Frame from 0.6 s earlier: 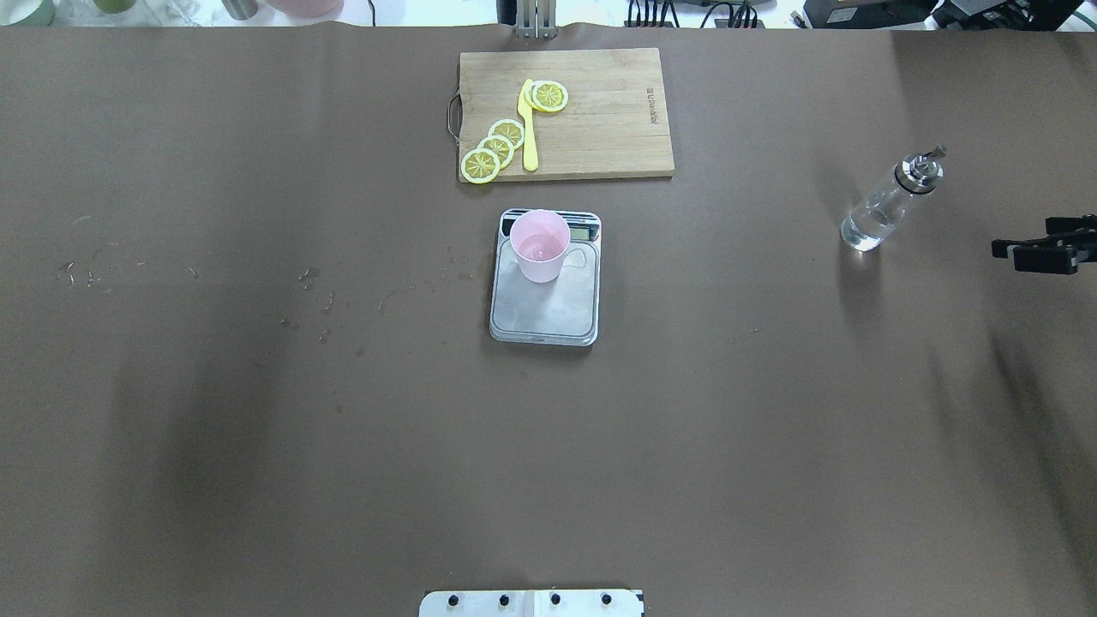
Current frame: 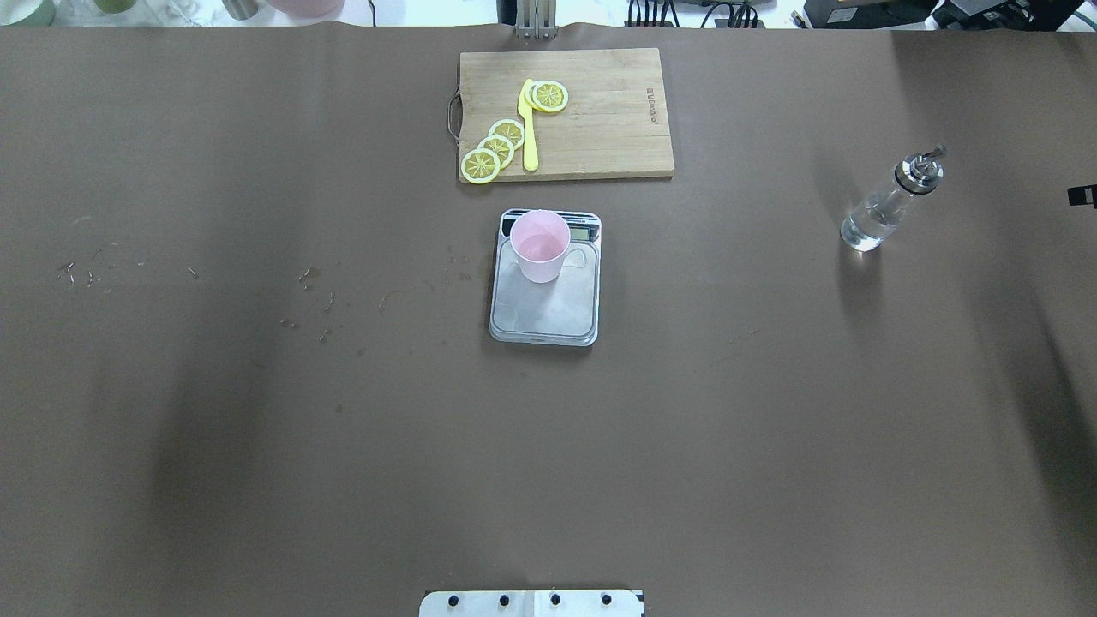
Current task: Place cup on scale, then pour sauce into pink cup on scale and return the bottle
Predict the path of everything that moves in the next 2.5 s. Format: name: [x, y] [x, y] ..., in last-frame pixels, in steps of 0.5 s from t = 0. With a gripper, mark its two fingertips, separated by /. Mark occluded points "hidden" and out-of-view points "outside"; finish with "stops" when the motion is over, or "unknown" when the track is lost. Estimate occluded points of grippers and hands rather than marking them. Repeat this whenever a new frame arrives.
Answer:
robot's right gripper: [1071, 195]/outside outside outside outside outside outside

